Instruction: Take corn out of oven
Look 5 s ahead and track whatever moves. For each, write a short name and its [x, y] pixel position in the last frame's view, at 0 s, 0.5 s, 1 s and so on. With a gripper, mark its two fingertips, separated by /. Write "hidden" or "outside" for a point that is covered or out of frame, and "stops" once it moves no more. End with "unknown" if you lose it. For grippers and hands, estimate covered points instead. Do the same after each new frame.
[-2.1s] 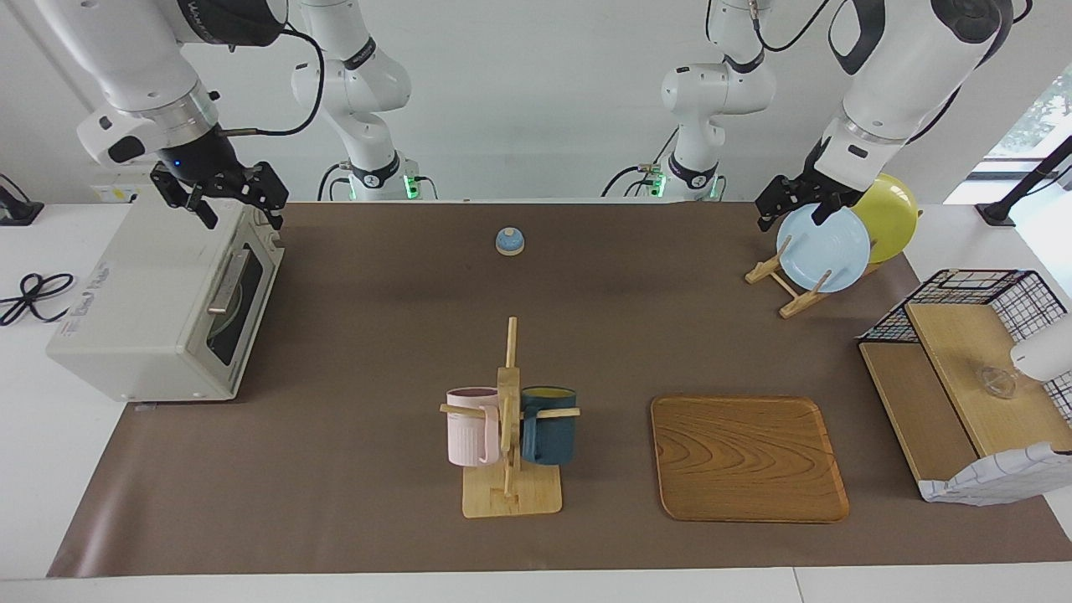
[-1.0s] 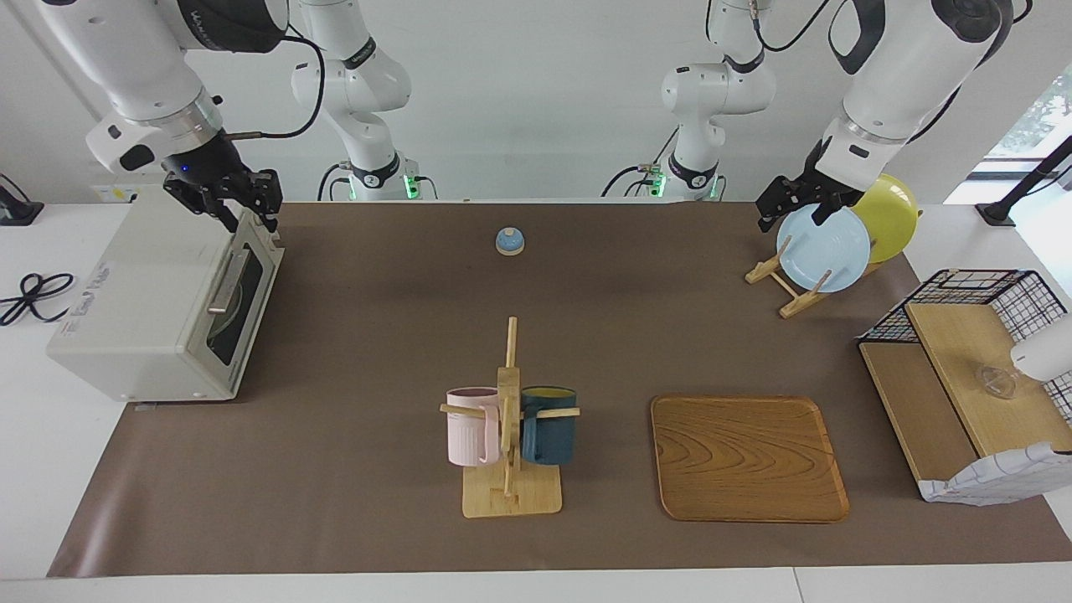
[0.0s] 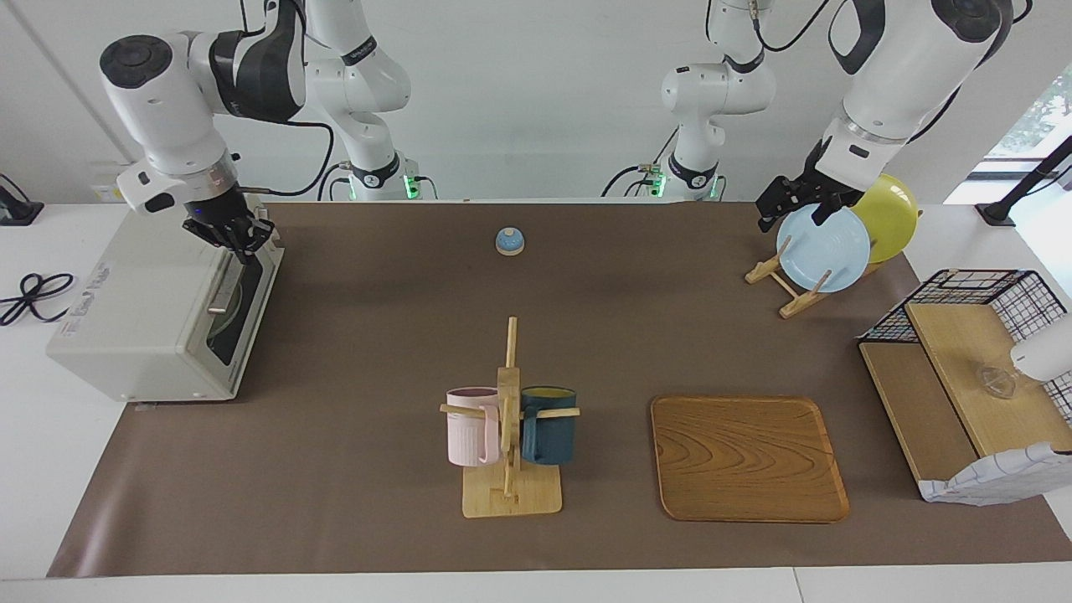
toaster oven door: [236, 308] [236, 308] [236, 308] [237, 308] [240, 310] [254, 316] [272, 323] [281, 326] [289, 329] stops
pale green plate: hidden hidden hidden hidden hidden [211, 307] [224, 307] [232, 308] [241, 309] stops
yellow corn cob: hidden hidden hidden hidden hidden [217, 301] [227, 303] [238, 305] [249, 307] stops
robot's right gripper: [245, 260]/[246, 260] [235, 266]/[236, 266] [229, 273]/[230, 274] [231, 275]/[231, 275] [245, 277]/[245, 277] [294, 298]/[294, 298] [320, 321]/[320, 321] [332, 337]/[333, 337] [329, 330]/[332, 330] [301, 307]/[323, 309] [291, 307]/[309, 309]

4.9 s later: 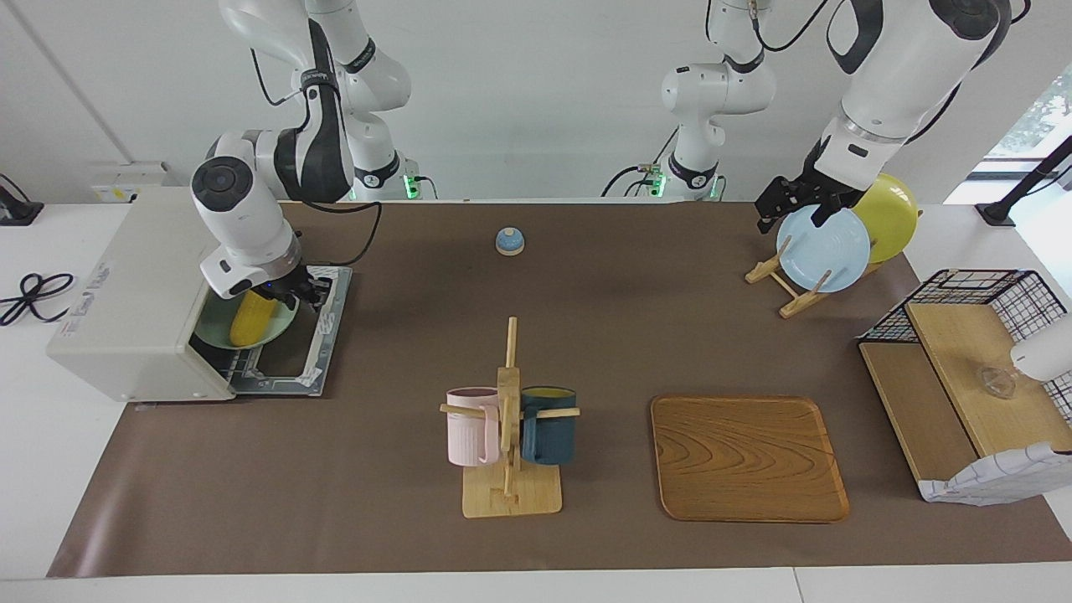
pale green plate: [245, 310] [245, 310] [246, 310] [261, 311] [330, 300] [431, 297] [503, 305] [524, 307] stops
yellow corn cob: [255, 308] [255, 308] [256, 308] [272, 307] [330, 297] [431, 295] [498, 303] [513, 302] [530, 307] stops
robot's left gripper: [768, 227]/[817, 221] [767, 228]/[817, 221] [767, 229]/[817, 222] [767, 230]/[817, 222] [768, 230]/[817, 223] [768, 230]/[817, 223] [768, 231]/[817, 223] [768, 232]/[818, 224] [768, 232]/[818, 224] [767, 232]/[817, 225] [686, 249]/[737, 250]
robot's right gripper: [291, 308]/[310, 309] [290, 313]/[306, 314] [293, 310]/[295, 310] [322, 300]/[323, 301] [389, 291]/[390, 291] [480, 301]/[481, 301] [548, 307]/[549, 308] [568, 308]/[569, 309] [569, 316]/[579, 317] [513, 308]/[527, 310] [415, 316]/[415, 316]

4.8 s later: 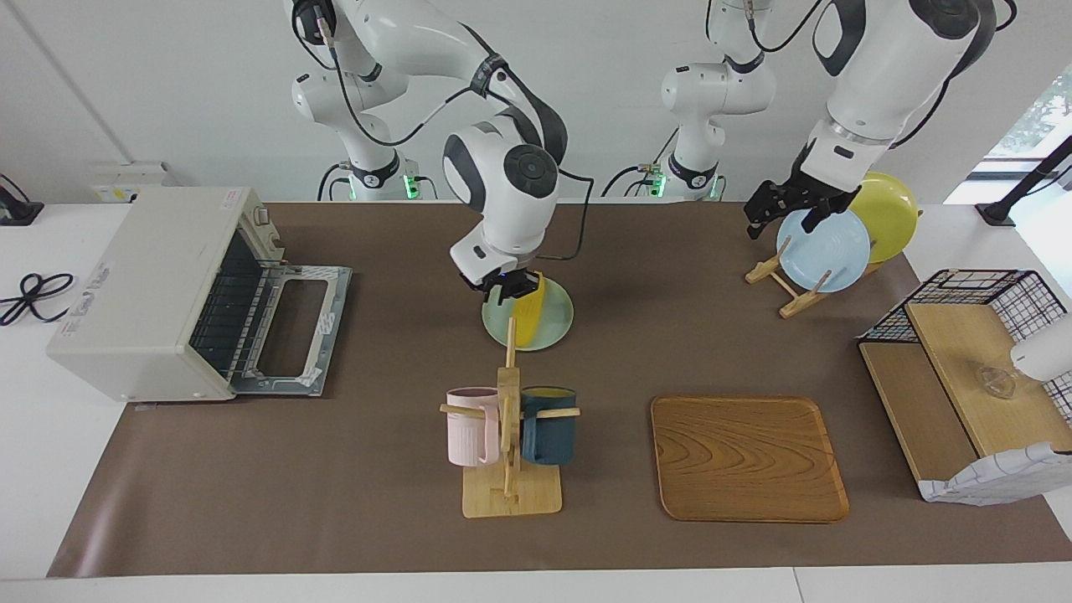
toaster oven door: [293, 330] [293, 330] [293, 330] [293, 330] [292, 328] [271, 317] [241, 310] stops
yellow corn cob: [529, 310] [537, 310] [538, 310] [538, 310] [538, 310] [538, 310] [538, 310] [586, 327] [664, 374] [729, 429] [735, 449]
robot's left gripper: [740, 236]/[791, 232] [620, 270]/[669, 275] [548, 297]/[594, 306] [529, 315]/[573, 323] [520, 317]/[563, 325] [519, 316]/[559, 323] [524, 318]/[547, 321] [569, 335]/[594, 335] [681, 392]/[707, 390] [726, 444]/[751, 441] [728, 465]/[753, 462]
robot's right gripper: [454, 301]/[460, 303] [381, 328]/[381, 328] [351, 335]/[352, 335] [340, 335]/[341, 335] [337, 332]/[337, 332] [297, 300]/[298, 300] [231, 281]/[232, 281] [229, 280]/[230, 280] [222, 265]/[223, 265] [251, 241]/[273, 242] [230, 234]/[290, 235]

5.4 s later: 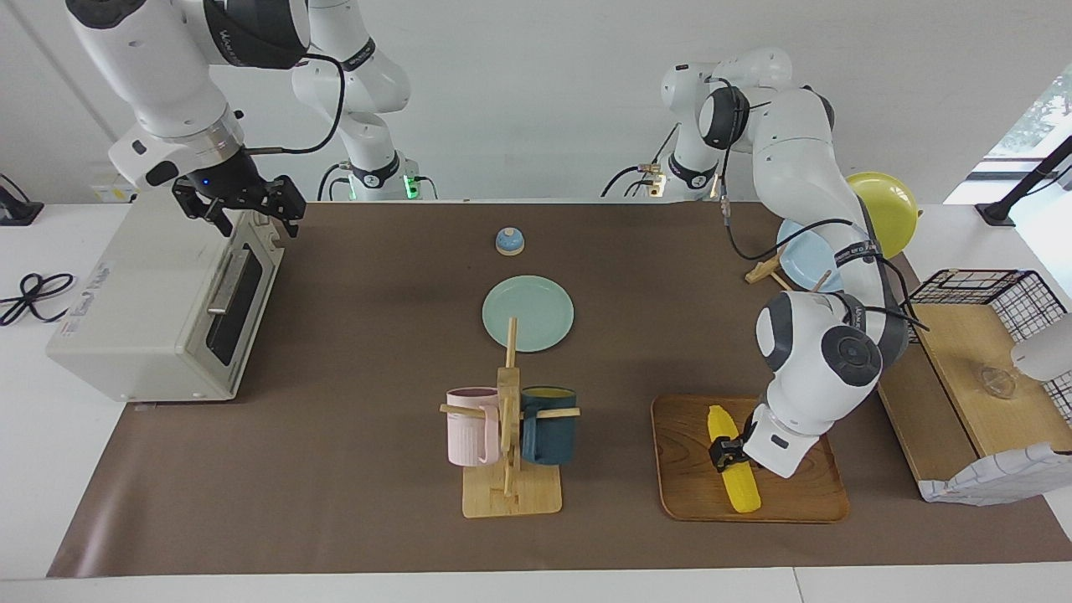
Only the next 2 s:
robot's left gripper: [725, 467]/[758, 462] [735, 435]/[785, 428] [759, 320]/[812, 314] [764, 236]/[816, 229] [761, 237]/[811, 229]

